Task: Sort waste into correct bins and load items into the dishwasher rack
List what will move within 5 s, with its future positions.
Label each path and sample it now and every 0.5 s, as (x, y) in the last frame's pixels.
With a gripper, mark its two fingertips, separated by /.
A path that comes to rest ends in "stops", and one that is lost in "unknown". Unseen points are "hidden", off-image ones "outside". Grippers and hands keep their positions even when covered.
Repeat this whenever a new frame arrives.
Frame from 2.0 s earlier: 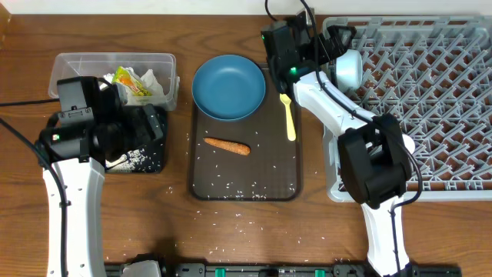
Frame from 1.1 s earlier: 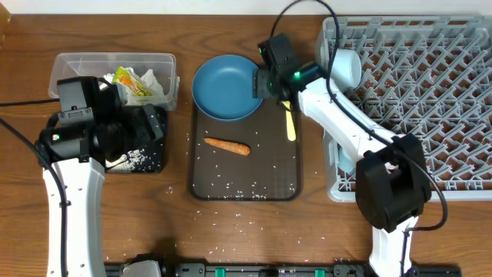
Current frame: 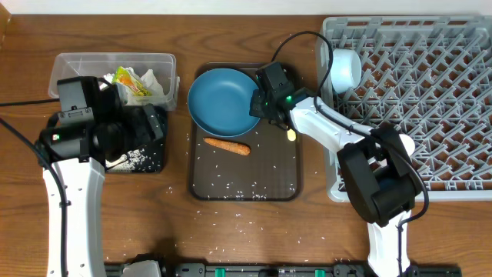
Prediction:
dark blue plate: (224, 102) (243, 100) (363, 26) (442, 15) (441, 32) (440, 38) (426, 45) stops
orange carrot: (228, 146) (224, 157) (216, 171) (212, 175) stops
robot's right gripper: (260, 106)/(260, 106) (285, 83)/(285, 83) (437, 26)/(437, 26) (484, 2)/(484, 2) (469, 5)/(469, 5) (454, 15)/(455, 14) (418, 38)/(450, 14) (371, 25)/(406, 3) (292, 65)/(326, 46) (273, 104)/(288, 102) (279, 112)/(292, 111)

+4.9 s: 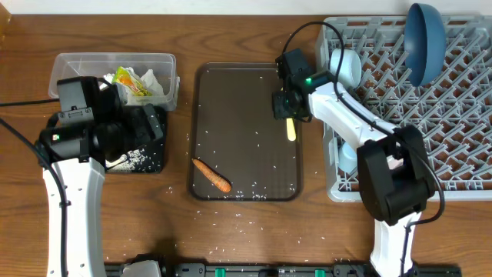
yellow plastic spoon: (288, 112) (288, 113) (284, 111) (283, 113) (279, 112) (342, 93) (391, 80) (390, 83) (372, 98) stops
robot's right gripper: (278, 110)/(291, 109) (284, 114)/(288, 113) (284, 111)/(284, 111) (283, 115)/(283, 115) (278, 117)/(278, 117) (346, 79)/(346, 79) (390, 80)/(390, 80) (385, 78)/(398, 76) (377, 72)/(405, 67) (343, 97)/(387, 82) (353, 130)/(400, 118)

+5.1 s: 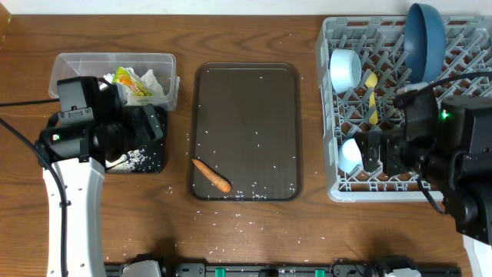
orange carrot: (212, 175) (212, 175) (212, 175) (212, 175) (212, 175) (211, 175) (202, 171) (140, 139) (112, 139) (115, 145) (116, 146)
robot's left gripper: (132, 139)/(164, 123) (132, 139)/(164, 123) (132, 134)/(164, 118) (179, 155)/(208, 138) (194, 175)/(215, 164) (204, 177)/(211, 173) (202, 170)/(207, 168) (134, 135)/(137, 130) (105, 141)/(107, 135) (108, 152)/(115, 135) (98, 121)/(114, 96)
robot's right gripper: (357, 137)/(404, 127) (365, 140)/(414, 131) stops

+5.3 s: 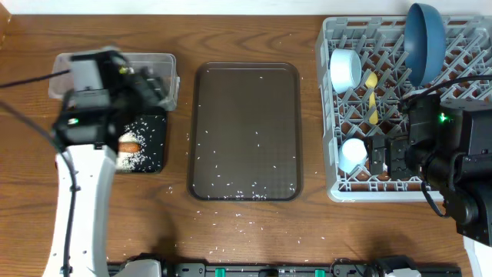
robot's left gripper: (141, 96)/(165, 80) (156, 100)/(189, 85) (155, 100)/(189, 85) (155, 100)/(189, 85) (155, 100)/(189, 85) (155, 100)/(189, 85) (155, 100)/(189, 85) (155, 104)/(189, 89) (131, 105)/(172, 98) (134, 145)/(174, 144) (133, 156)/(173, 155)
robot's right gripper: (365, 141)/(414, 132) (365, 141)/(414, 132) (386, 142)/(442, 137) (403, 120)/(463, 120) (350, 153)/(395, 142) (344, 162)/(386, 153) stops

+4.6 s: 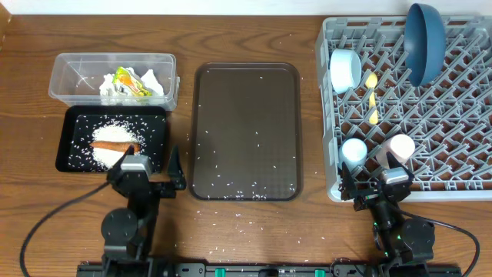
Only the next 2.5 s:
robot's left gripper: (133, 148)/(173, 147) (133, 157)/(172, 155) stops

